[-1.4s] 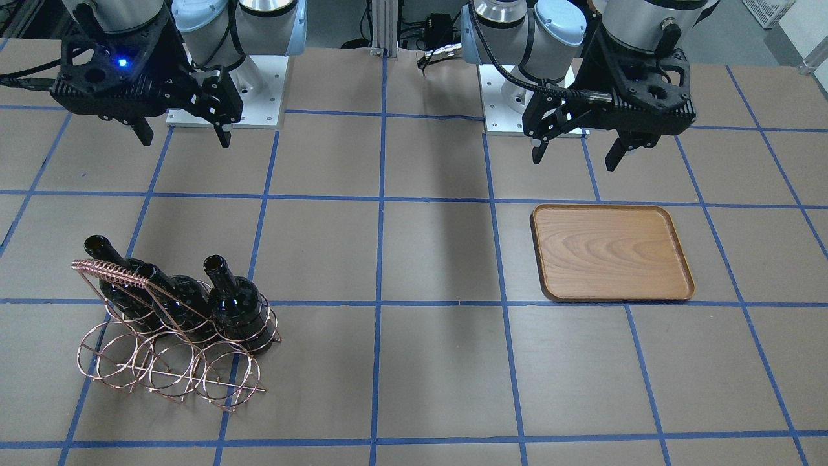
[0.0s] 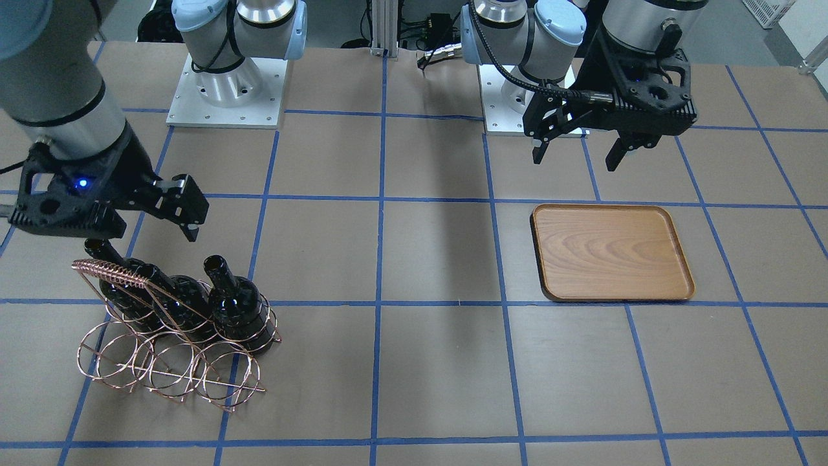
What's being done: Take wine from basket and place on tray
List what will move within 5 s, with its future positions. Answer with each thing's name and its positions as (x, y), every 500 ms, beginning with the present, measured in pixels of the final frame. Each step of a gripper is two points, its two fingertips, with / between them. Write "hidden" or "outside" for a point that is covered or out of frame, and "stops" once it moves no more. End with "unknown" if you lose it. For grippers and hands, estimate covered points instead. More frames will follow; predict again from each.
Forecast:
dark wine bottle: (184, 306) (184, 306) (184, 306) (186, 294) (194, 240) (202, 186) (269, 166) (380, 190) (414, 216) (426, 225) (426, 225)
robot's right gripper: (171, 258)/(104, 253) (174, 284)/(113, 280) (173, 289)/(122, 285) (161, 288)/(139, 286) (143, 282)/(118, 281) (127, 165)/(98, 163) (263, 110)/(237, 107) (396, 165)/(375, 162) (434, 199)/(414, 197) (434, 208)/(414, 206) (432, 209)/(374, 204)

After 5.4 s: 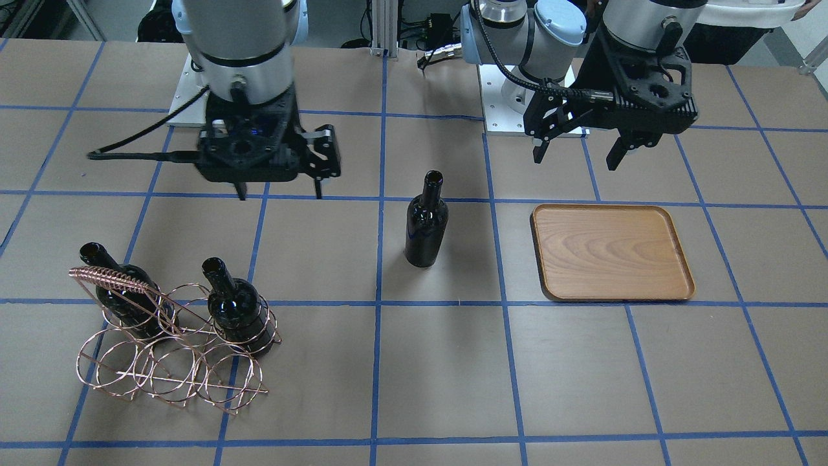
robot's left gripper: (607, 167)/(540, 160) (607, 167)/(540, 160) (606, 167)/(540, 160) (600, 170)/(535, 165) (521, 180)/(459, 180) (468, 178)/(410, 176) (461, 197)/(409, 194) (454, 203)/(413, 200) (435, 202)/(432, 202) (441, 203)/(427, 202) (457, 198)/(415, 196)
robot's right gripper: (314, 196)/(244, 196) (211, 177)/(134, 177) (215, 170)/(140, 171) (227, 165)/(152, 166) (229, 165)/(154, 167) stops

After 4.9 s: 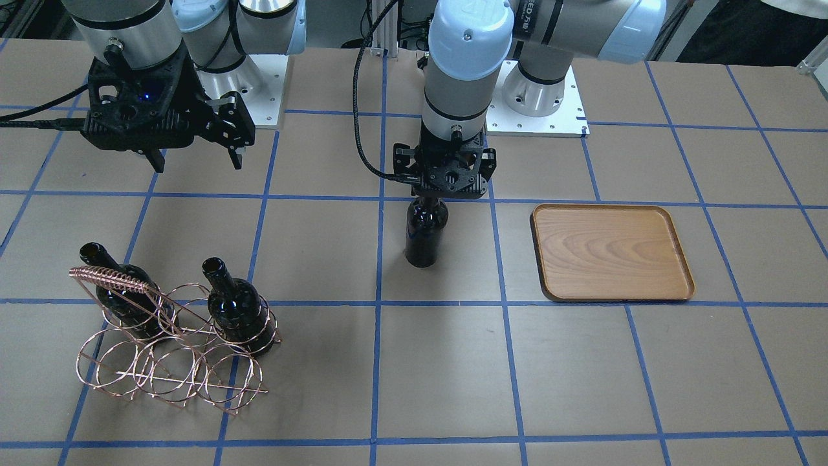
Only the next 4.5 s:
dark wine bottle: (426, 225) (435, 225) (445, 225) (498, 215) (596, 194) (624, 209) (631, 222) stops
robot's left gripper: (456, 199)/(415, 197) (452, 198)/(419, 196) (447, 198)/(428, 196) (514, 177)/(493, 174) (633, 157)/(612, 154) (672, 184)/(653, 180) (673, 193)/(655, 190) (676, 193)/(651, 188) (707, 183)/(656, 174) (685, 154)/(621, 152)

